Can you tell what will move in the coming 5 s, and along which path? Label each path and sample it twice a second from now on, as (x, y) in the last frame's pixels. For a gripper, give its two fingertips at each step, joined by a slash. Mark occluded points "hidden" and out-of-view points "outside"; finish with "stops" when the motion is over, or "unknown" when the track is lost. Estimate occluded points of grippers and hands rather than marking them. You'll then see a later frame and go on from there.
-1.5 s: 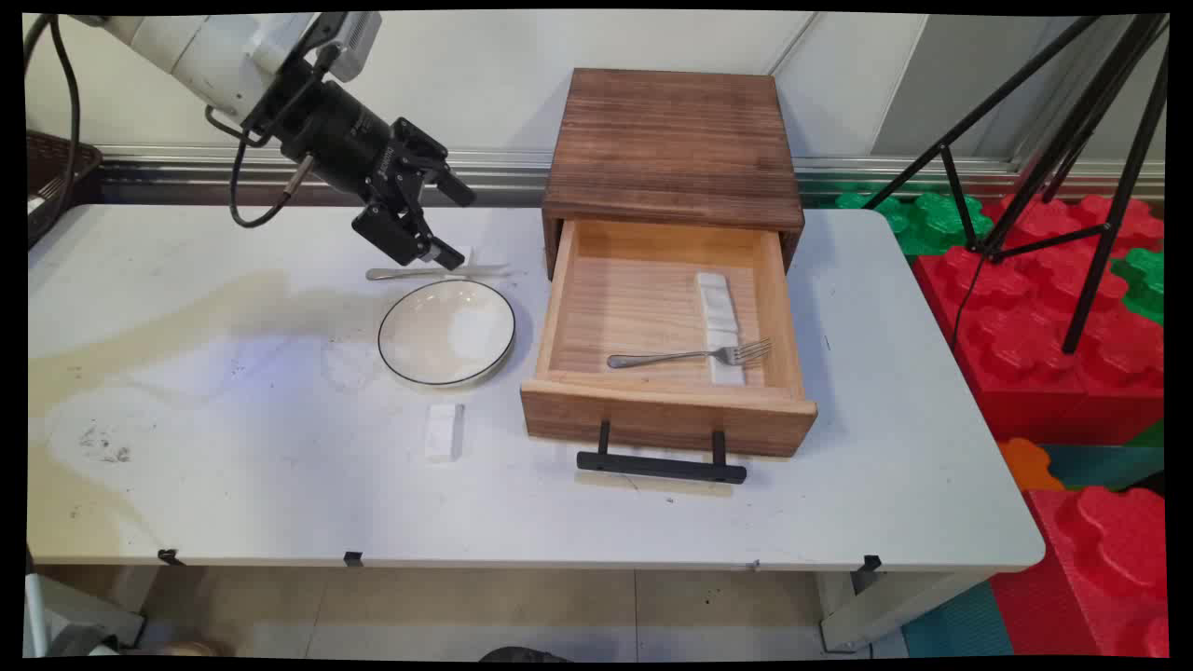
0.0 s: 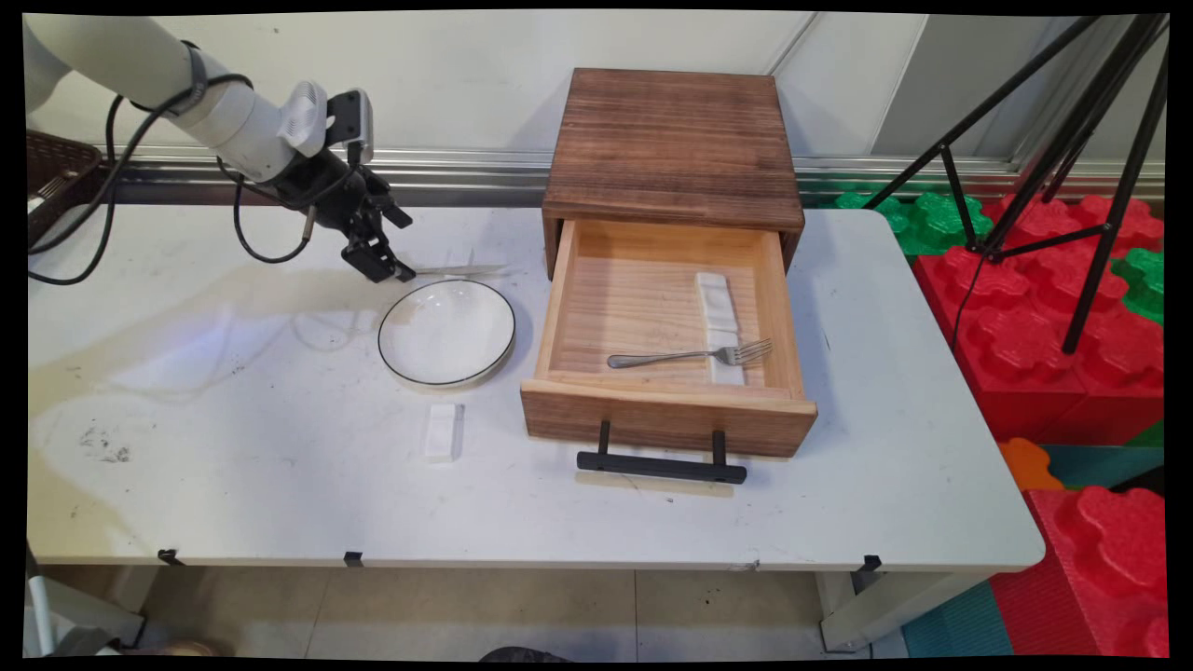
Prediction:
silver table knife: (438, 272) (438, 272) (438, 272) (438, 272) (438, 272) (438, 272) (438, 272) (438, 269) (437, 266) (432, 250) (436, 220)
black robot gripper: (410, 278)/(408, 224) (405, 282)/(403, 229) (400, 286)/(398, 235) (402, 289)/(401, 239) (419, 289)/(418, 240) (425, 289)/(425, 240) (429, 282)/(429, 256) (429, 277)/(431, 265) (429, 273)/(431, 264) (423, 257)/(427, 248) (424, 229)/(428, 218)

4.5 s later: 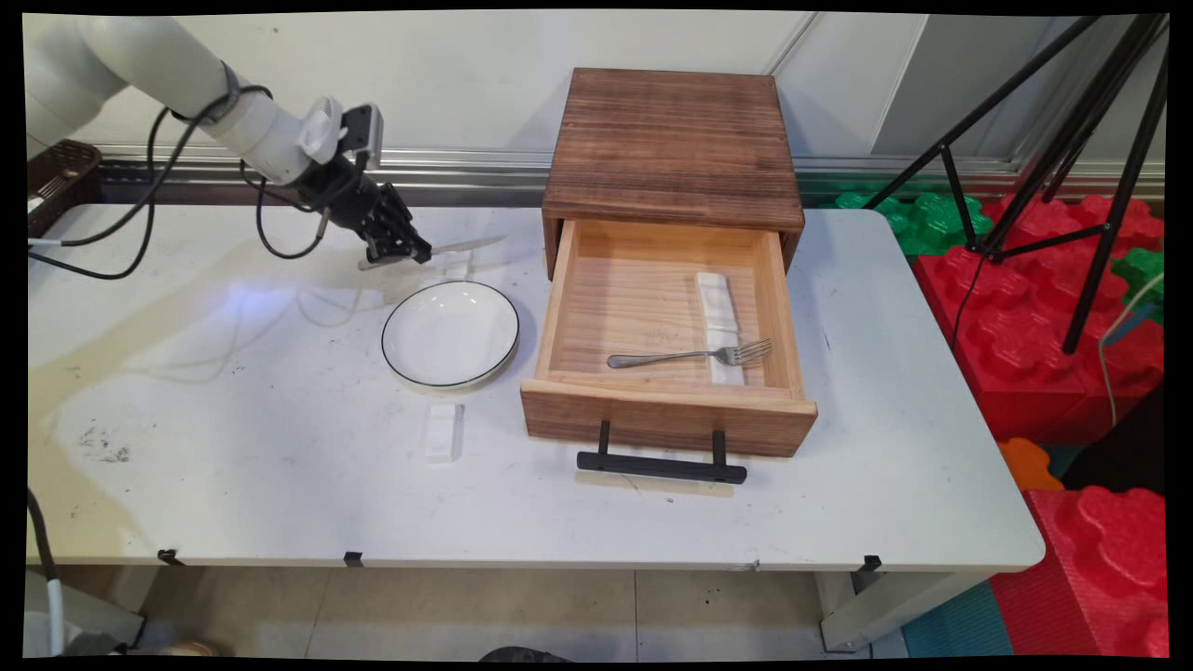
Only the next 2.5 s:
silver table knife: (432, 252) (434, 222) (457, 192) (516, 173) (583, 170) (645, 197)
black robot gripper: (423, 259)/(427, 250) (423, 231)/(426, 220) (442, 203)/(447, 192) (500, 185)/(506, 174) (566, 185)/(571, 173) (628, 211)/(634, 200)

